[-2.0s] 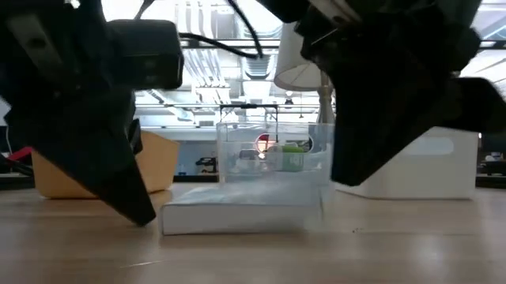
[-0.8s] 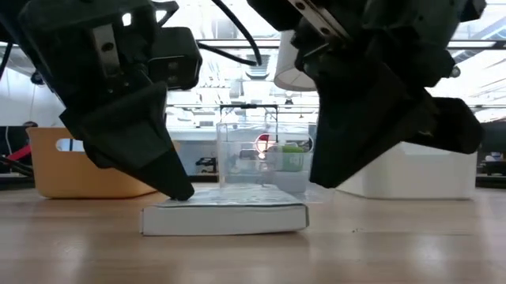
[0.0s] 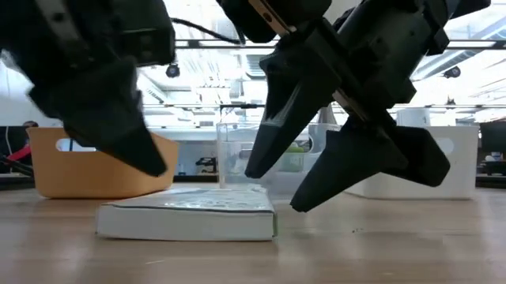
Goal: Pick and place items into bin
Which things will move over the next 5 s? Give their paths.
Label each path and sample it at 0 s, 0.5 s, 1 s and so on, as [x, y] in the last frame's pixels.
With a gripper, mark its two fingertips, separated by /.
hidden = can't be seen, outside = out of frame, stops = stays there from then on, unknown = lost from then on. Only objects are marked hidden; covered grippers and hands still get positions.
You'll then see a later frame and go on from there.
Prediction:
flat white cardboard box: [190, 214] [201, 214] [215, 214] [214, 214] [221, 207] [240, 181] [296, 142] [373, 100] [419, 75] hidden hidden
robot's left gripper: [167, 172]/[167, 172] [151, 212]/[151, 212] [155, 234]/[155, 234] [143, 224]/[143, 224] [145, 222]/[145, 222] [131, 212]/[131, 212] [147, 191]/[147, 191] [152, 182]/[152, 182] [165, 166]/[165, 166] [191, 129]/[194, 114] [248, 5]/outside
robot's right gripper: [252, 179]/[291, 208] [242, 183]/[276, 209] [253, 202]/[284, 225] [273, 221]/[290, 233] [276, 209]/[276, 209] [280, 132]/[280, 132] [289, 108]/[289, 108] [384, 47]/[384, 47] [418, 87]/[418, 87] [407, 135]/[407, 135] [359, 89]/[371, 96]

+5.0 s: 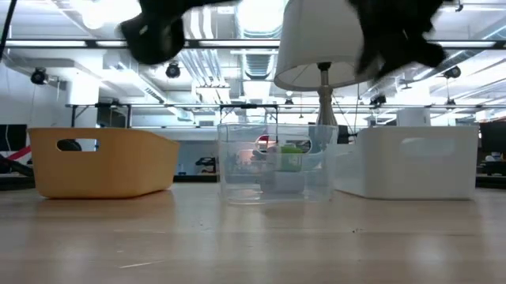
robot's left gripper: [248, 5]/outside outside outside [164, 11]/outside outside [107, 1]/outside [116, 24]/[104, 9] [118, 33]/[106, 18] [114, 25]/[102, 10] [117, 29]/[106, 14] [118, 30]/[107, 15]
robot's right gripper: [359, 89]/[371, 96] outside [361, 15]/[362, 21] [406, 38]/[408, 43] outside [410, 10]/[406, 16] [409, 26]/[404, 31] [405, 37]/[401, 42] [406, 35]/[402, 40] [399, 43]/[396, 47] [396, 47]/[394, 51]

